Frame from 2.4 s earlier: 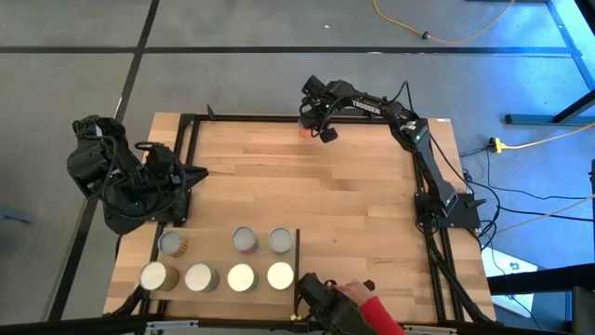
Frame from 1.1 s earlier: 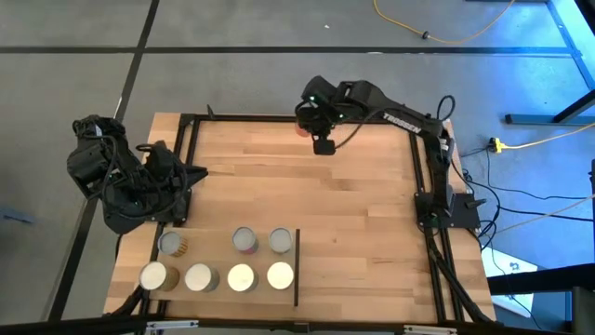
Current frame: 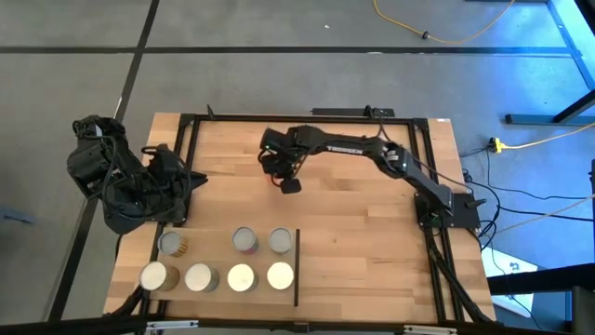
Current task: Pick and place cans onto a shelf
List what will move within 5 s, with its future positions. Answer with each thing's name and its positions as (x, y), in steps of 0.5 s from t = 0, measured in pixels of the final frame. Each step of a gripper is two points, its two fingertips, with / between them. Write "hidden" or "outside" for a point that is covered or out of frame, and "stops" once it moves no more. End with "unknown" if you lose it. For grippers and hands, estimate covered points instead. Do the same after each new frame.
robot's left gripper: (208, 177)/(209, 179) (208, 178)/(209, 180) (210, 172)/(211, 174) (215, 156)/(217, 159) (244, 169)/(244, 171) (266, 166)/(266, 168) (274, 175)/(273, 177) (275, 179)/(274, 181) (277, 177)/(276, 179) (274, 176)/(273, 178) (275, 172)/(274, 174)
robot's right gripper: (276, 177)/(276, 177) (276, 180)/(275, 177) (275, 179)/(273, 172) (291, 160)/(289, 151) (317, 133)/(317, 122) (322, 132)/(322, 122) (328, 130)/(329, 120) (331, 127)/(332, 118) (336, 124)/(337, 115) stops

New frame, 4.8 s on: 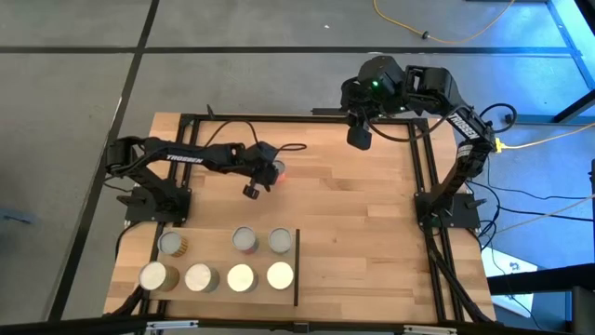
red can with gray lid: (277, 171) (277, 171) (277, 171) hidden hidden (237, 156) (215, 182) (207, 213) (212, 237) (212, 243) (212, 244)
robot's left gripper: (275, 175)/(275, 177) (275, 173)/(274, 175) (274, 174)/(273, 176) (275, 176)/(275, 176) (274, 165)/(274, 165) (245, 153)/(245, 153) (215, 185)/(215, 185) (208, 224)/(208, 224) (214, 246)/(214, 246) (214, 249)/(214, 251) (216, 249)/(217, 252)

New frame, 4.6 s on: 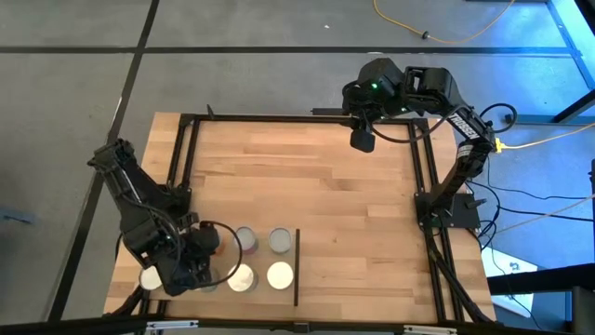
robot's left gripper: (214, 250)/(215, 252) (216, 248)/(217, 251) (221, 217)/(222, 219) (211, 167)/(211, 167) (173, 141)/(173, 141) (149, 149)/(149, 149) (151, 176)/(151, 176) (178, 187)/(178, 187) (200, 194)/(200, 194) (209, 205)/(209, 205) (221, 206)/(221, 206)
robot's right gripper: (341, 125)/(343, 116) (341, 125)/(343, 116) (340, 124)/(341, 115) (353, 130)/(353, 129) (399, 134)/(399, 134) (422, 150)/(422, 150) (420, 179)/(420, 179) (423, 194)/(423, 194) (417, 199)/(417, 199) (416, 200)/(416, 200) (407, 202)/(407, 202)

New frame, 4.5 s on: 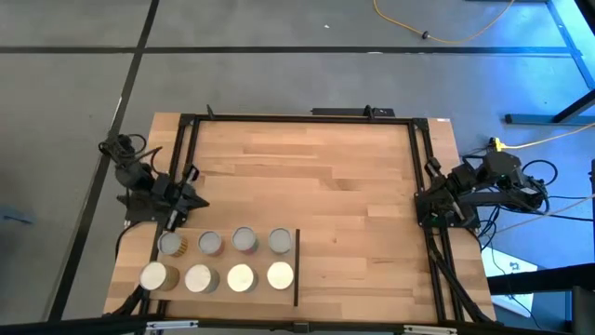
robot's left gripper: (209, 205)/(209, 205) (221, 206)/(221, 206) (230, 193)/(230, 193) (233, 177)/(233, 177) (236, 182)/(236, 182) (236, 181)/(236, 181) (237, 183)/(237, 183) stops
robot's right gripper: (416, 200)/(416, 200) (407, 202)/(407, 202) (396, 200)/(396, 200) (379, 193)/(379, 193) (374, 196)/(374, 196) stops

